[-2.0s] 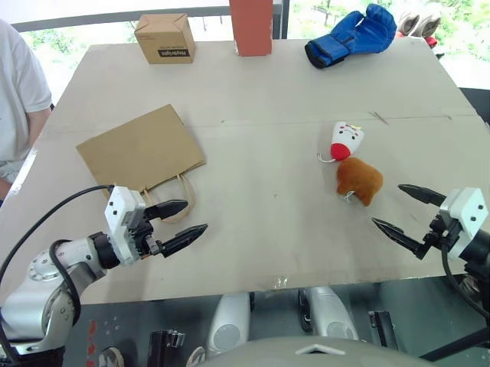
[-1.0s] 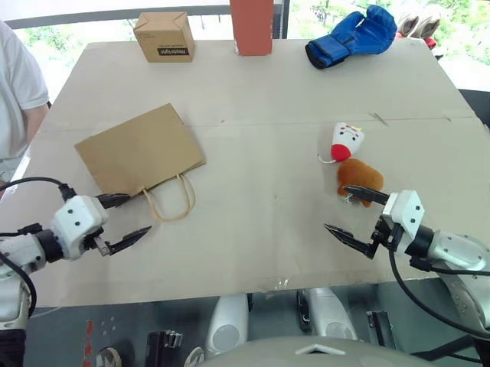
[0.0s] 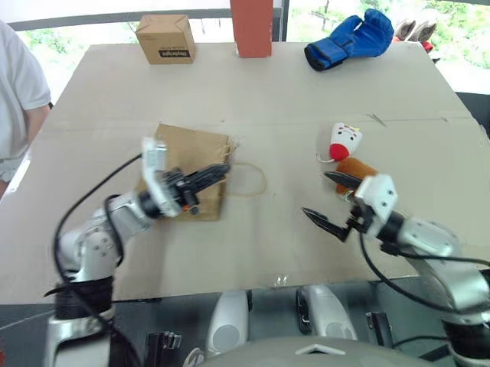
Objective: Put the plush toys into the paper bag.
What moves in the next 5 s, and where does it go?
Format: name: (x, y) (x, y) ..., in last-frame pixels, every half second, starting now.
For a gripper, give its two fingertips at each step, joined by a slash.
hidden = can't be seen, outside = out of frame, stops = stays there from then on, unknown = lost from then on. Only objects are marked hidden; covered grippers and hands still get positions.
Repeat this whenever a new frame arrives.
brown paper bag: (185, 174) (200, 181) (203, 176) (203, 166) (204, 155) (206, 153) (213, 157) (219, 158) (223, 159) (229, 161) (228, 161)
brown plush toy: (359, 180) (359, 180) (358, 180) (356, 180) (354, 179) (353, 178) (352, 175) (326, 163) (286, 147) (268, 154) (243, 170)
left gripper: (230, 164)/(230, 167) (247, 157)/(249, 160) (238, 128)/(239, 132) (220, 120)/(221, 124) (202, 112)/(203, 116) (197, 113)/(198, 116) (213, 117)/(214, 120) (228, 115)/(230, 118) (234, 115)/(235, 118) (241, 124)/(243, 127) (237, 128)/(239, 131)
right gripper: (323, 174)/(301, 208) (255, 181)/(242, 202) (223, 179)/(213, 195) (227, 167)/(215, 181) (231, 155)/(216, 168) (280, 145)/(260, 166) (342, 154)/(323, 173) (325, 157)/(321, 166) (290, 138)/(285, 151) (276, 138)/(271, 157) (259, 138)/(251, 174)

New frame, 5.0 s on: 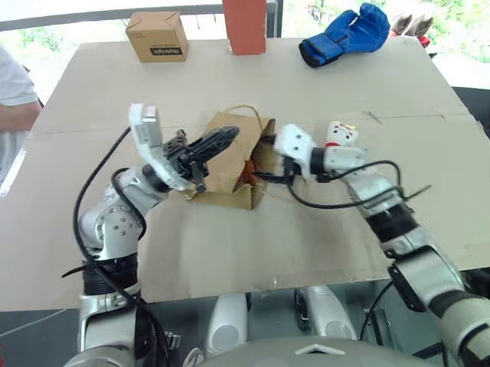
brown paper bag: (228, 161) (224, 158) (220, 155) (223, 164) (220, 181) (214, 182) (221, 173) (224, 177) (241, 162) (285, 144) (283, 139)
brown plush toy: (243, 170) (240, 166) (237, 161) hidden hidden hidden hidden (247, 175) (248, 155) (292, 144) hidden
white and red plush toy: (338, 140) (337, 140) (336, 141) (260, 153) hidden (260, 173) (266, 159) (269, 161) (243, 127) (292, 120) (290, 116)
left gripper: (237, 128)/(239, 131) (230, 116)/(231, 120) (230, 106)/(231, 109) (248, 94)/(250, 98) (255, 110)/(256, 113) (228, 106)/(230, 110) (223, 99)/(225, 103) (224, 106)/(226, 109) (211, 90)/(214, 94) (231, 85)/(233, 88) (239, 104)/(251, 112)
right gripper: (259, 138)/(251, 174) (300, 137)/(293, 158) (335, 131)/(332, 140) (254, 145)/(250, 153) (231, 159)/(227, 172) (293, 155)/(274, 173) (298, 176)/(291, 182) (293, 166)/(291, 169) (299, 87)/(297, 90) (315, 85)/(305, 88) (298, 113)/(291, 116)

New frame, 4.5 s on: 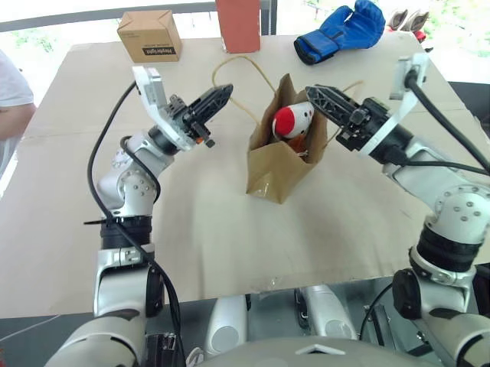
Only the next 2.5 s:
brown paper bag: (285, 144) (283, 139) (282, 135) (283, 130) (274, 137) (264, 144)
white and red plush toy: (292, 120) (290, 116) (288, 112) (290, 108) hidden hidden
left gripper: (231, 85)/(233, 88) (239, 104)/(251, 112) (247, 123)/(269, 135) (258, 138)/(280, 147) (239, 133)/(257, 147) (219, 128)/(234, 148)
right gripper: (315, 85)/(305, 88) (298, 113)/(291, 116) (280, 141)/(276, 145) (270, 166)/(267, 171) (315, 170)/(301, 192) (359, 174)/(335, 213)

